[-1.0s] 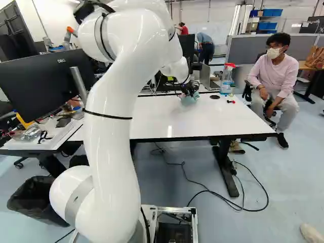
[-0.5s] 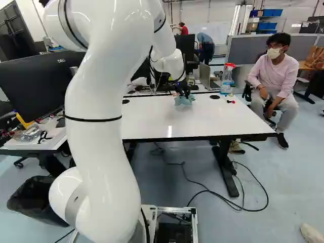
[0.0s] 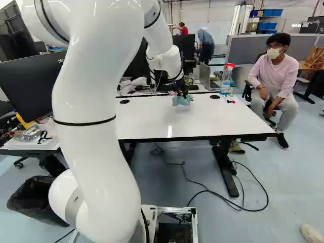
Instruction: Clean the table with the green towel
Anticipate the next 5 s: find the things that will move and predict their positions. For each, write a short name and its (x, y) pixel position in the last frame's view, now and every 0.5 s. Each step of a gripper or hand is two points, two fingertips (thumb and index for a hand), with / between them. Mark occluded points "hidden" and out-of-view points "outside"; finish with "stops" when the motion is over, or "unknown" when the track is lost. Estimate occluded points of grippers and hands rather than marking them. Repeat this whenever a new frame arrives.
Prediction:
green towel: (182, 100) (180, 101) (177, 98) (173, 95) (168, 93) (165, 94) (167, 101) stops
human hand on the right: (266, 114)/(268, 118) (266, 114)/(268, 118) (266, 114)/(268, 118) (266, 114)/(268, 118) (266, 114)/(268, 118) (266, 114)/(268, 118) (266, 114)/(268, 118) (266, 114)/(268, 118) (266, 114)/(268, 118) (268, 112)/(270, 116) (274, 106)/(275, 109)
robot's right gripper: (184, 99)/(187, 100) (181, 100)/(184, 100) (178, 97)/(181, 97) (174, 95)/(177, 95) (169, 93)/(172, 93) (166, 92)/(169, 92) (161, 91)/(174, 92) (159, 91)/(175, 91) (159, 91)/(175, 91) (157, 91)/(174, 92) (155, 93)/(172, 93)

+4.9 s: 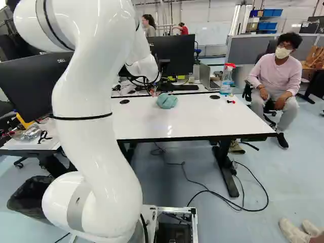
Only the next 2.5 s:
human hand on the right: (275, 106)/(276, 109) (269, 106)/(270, 110) stops
robot's right gripper: (156, 92)/(173, 93) (152, 95)/(170, 95) (148, 100)/(167, 100) (144, 106)/(165, 106) (141, 111)/(163, 111) (139, 115)/(161, 115)

